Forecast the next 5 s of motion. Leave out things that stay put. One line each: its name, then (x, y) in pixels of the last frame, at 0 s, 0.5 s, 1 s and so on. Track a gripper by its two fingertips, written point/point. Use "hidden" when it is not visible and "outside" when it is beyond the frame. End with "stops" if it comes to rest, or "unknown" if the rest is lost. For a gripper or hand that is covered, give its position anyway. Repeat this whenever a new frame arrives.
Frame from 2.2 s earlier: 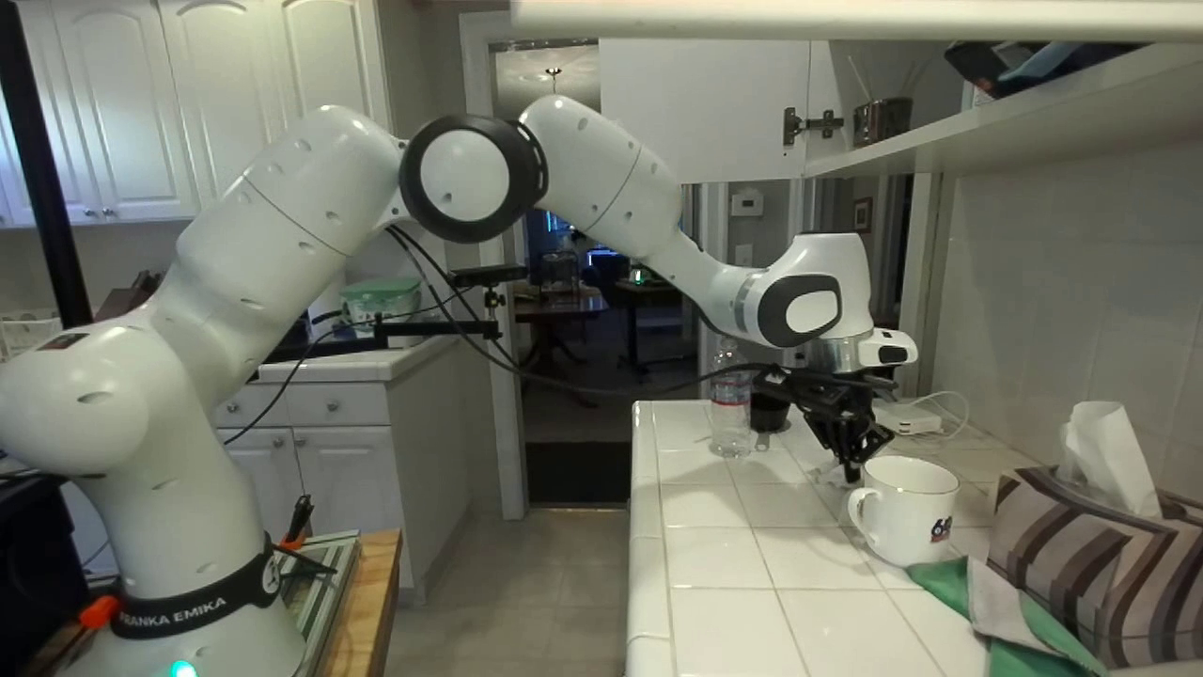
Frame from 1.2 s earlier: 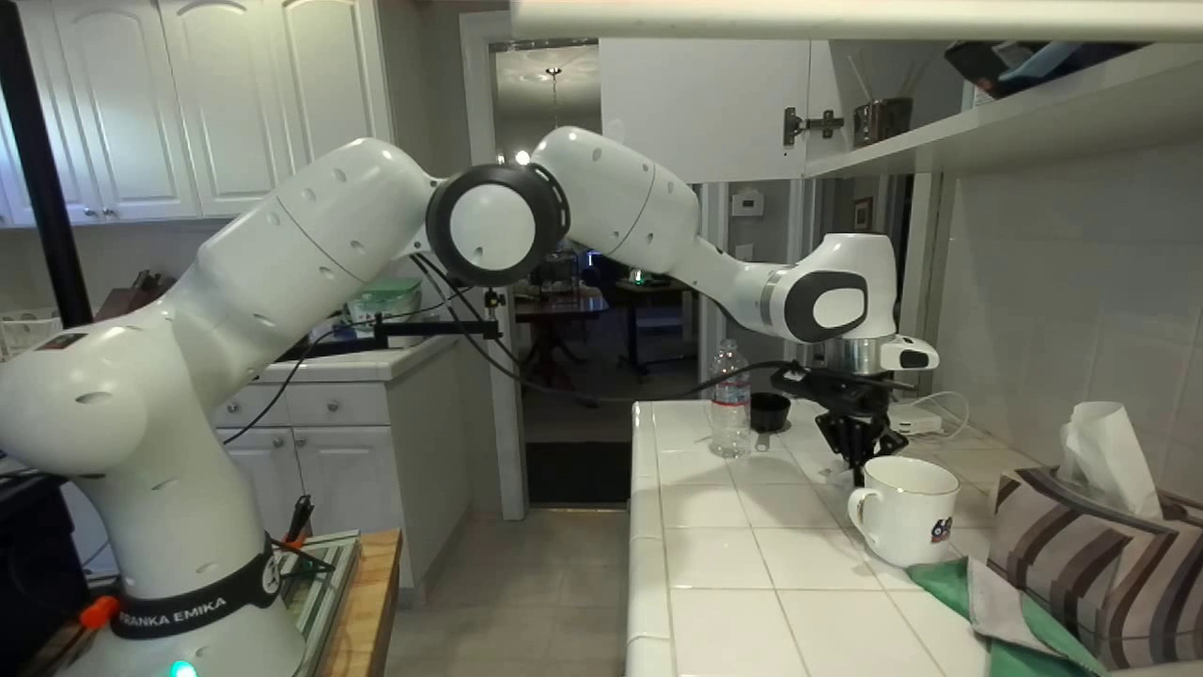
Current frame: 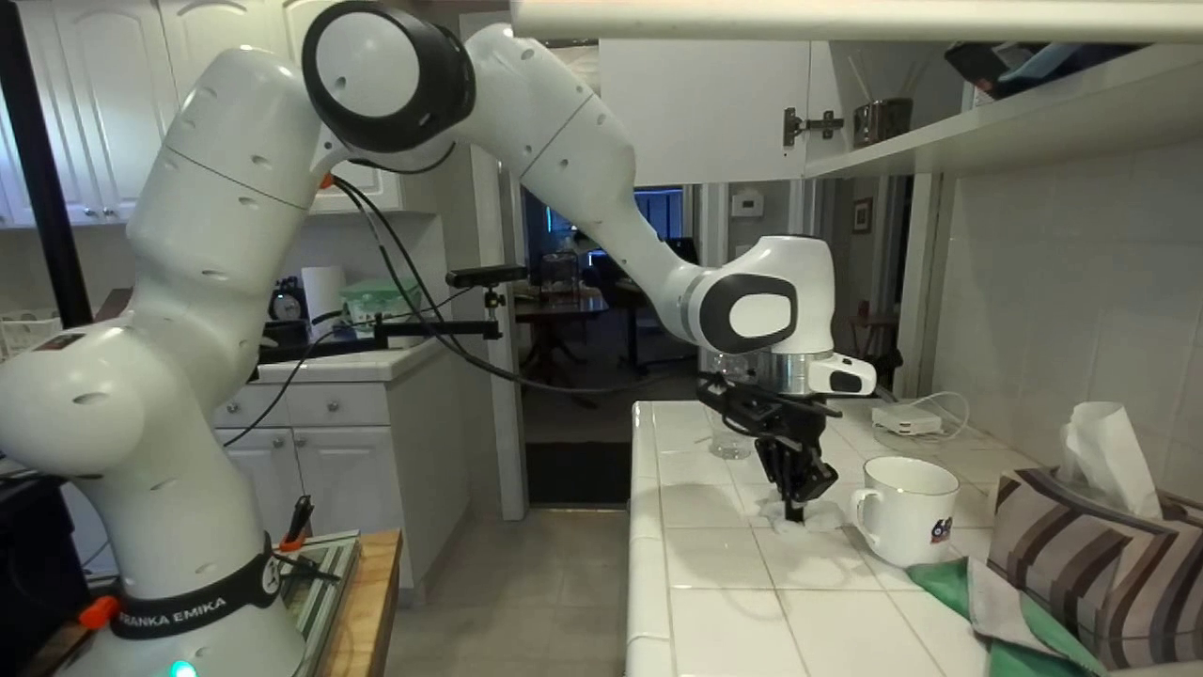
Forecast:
crumpled white tissue: (795, 517) (751, 561) (728, 622) hidden hidden (771, 574) (731, 516) (708, 505) (735, 594) (774, 656) (771, 658)
gripper: (794, 523)/(793, 522) (743, 562)/(742, 561) (713, 630)/(713, 628) outside outside (770, 608)/(769, 606) (723, 509)/(722, 509) (705, 505)/(704, 504) (727, 597)/(726, 595) outside outside

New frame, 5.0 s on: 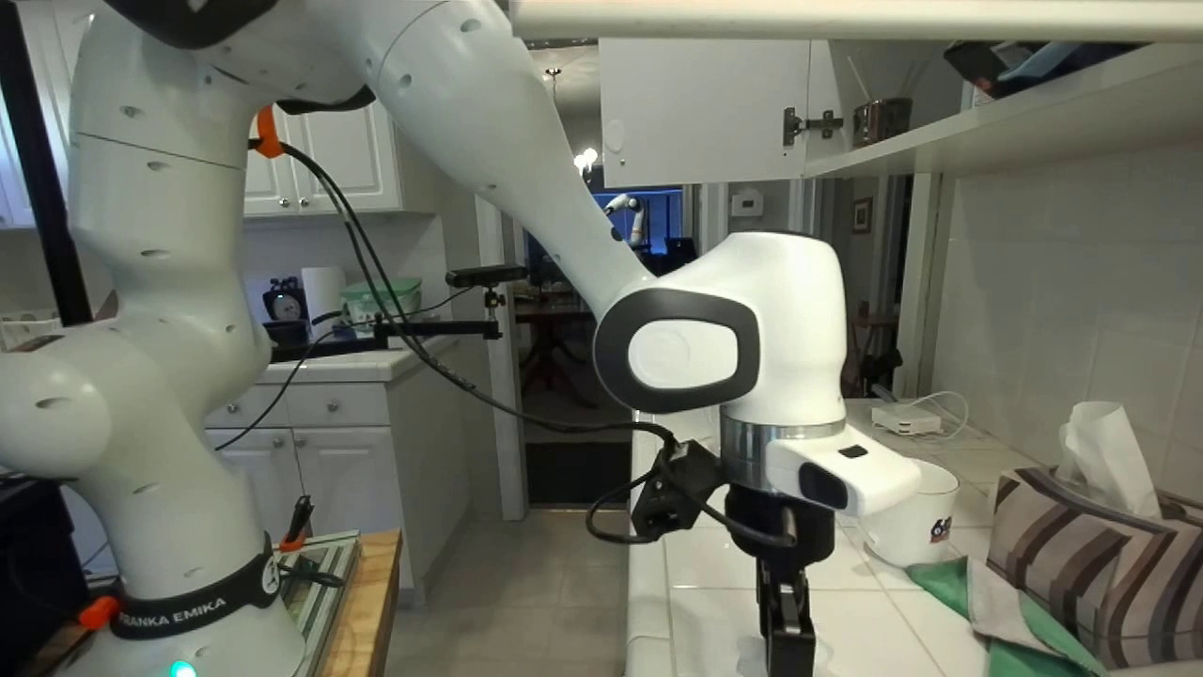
crumpled white tissue: (771, 658) (773, 589) (756, 564) (751, 613) (759, 647) (774, 659) (794, 631) (801, 598) (800, 574) stops
gripper: outside (828, 622)/(794, 569) (776, 590)/(758, 553) (734, 627)/(740, 599) outside/(759, 650) outside (835, 662)/(817, 595) (791, 609)/(782, 538) (764, 576)/(752, 498) (682, 572)/(670, 499) (613, 520)/(604, 471)

